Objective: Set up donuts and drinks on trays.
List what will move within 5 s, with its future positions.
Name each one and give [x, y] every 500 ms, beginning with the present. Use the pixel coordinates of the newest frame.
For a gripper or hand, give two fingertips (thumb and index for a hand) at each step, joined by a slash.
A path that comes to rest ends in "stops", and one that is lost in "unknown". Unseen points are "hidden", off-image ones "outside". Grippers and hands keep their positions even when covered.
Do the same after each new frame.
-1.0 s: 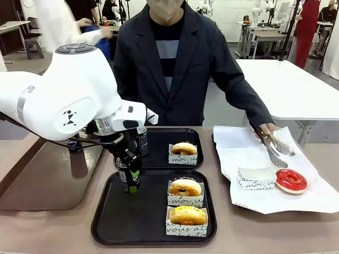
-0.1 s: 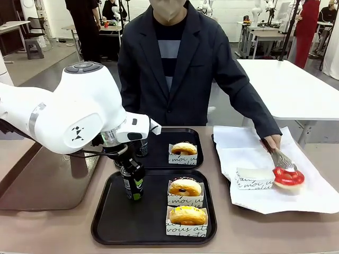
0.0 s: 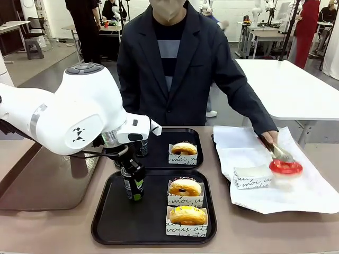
red glazed donut: [286, 169] [256, 116] [246, 109] [245, 107] [232, 97] [208, 87] [161, 89] [162, 110] [177, 130] [179, 134] [179, 134]
printed paper donut holder: [253, 178] [253, 178] [253, 178] [253, 178] [215, 142] [172, 106] [157, 108] [163, 115] [179, 135] [181, 138] [181, 138]
metal tongs: [275, 149] [243, 116] [235, 110] [232, 109] [224, 102] [210, 95] [187, 92] [194, 93] [214, 94] [207, 94] [198, 94]
hand on the left: outside [150, 117]/[146, 122] [213, 114]/[213, 122] [240, 163]/[239, 171] [206, 136]/[206, 144] [162, 99]/[164, 107] [146, 98]/[151, 108] [152, 107]/[155, 115] [167, 126]/[170, 135] [144, 129]/[141, 137] outside
hand on the right: [272, 143]/[276, 146] [243, 111]/[243, 117] [233, 106]/[232, 113] [230, 106]/[229, 112] [224, 105]/[218, 109] [213, 100]/[205, 104] [196, 91]/[192, 99] [197, 91]/[196, 101] [207, 95]/[207, 101] [202, 96]/[201, 102] [194, 99]/[190, 104]
robot's left gripper: [140, 183]/[130, 173] [141, 184]/[129, 172] [138, 170]/[121, 155] [118, 170]/[100, 154] [107, 164]/[86, 150] [108, 165]/[88, 151] [104, 157]/[84, 145] [39, 131]/[14, 131] [20, 138]/outside [20, 133]/[0, 142] outside/[5, 133]

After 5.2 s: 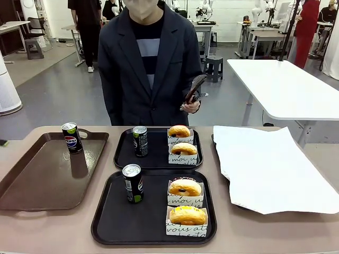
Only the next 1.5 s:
metal tongs: [194, 94] [196, 95] [199, 97] [204, 99]
hand on the right: [190, 99]/[186, 105] [192, 100]/[189, 106] [195, 101]/[191, 107] [201, 104]/[197, 111]
robot's left gripper: outside/[7, 142] [3, 131]/[8, 154] stops

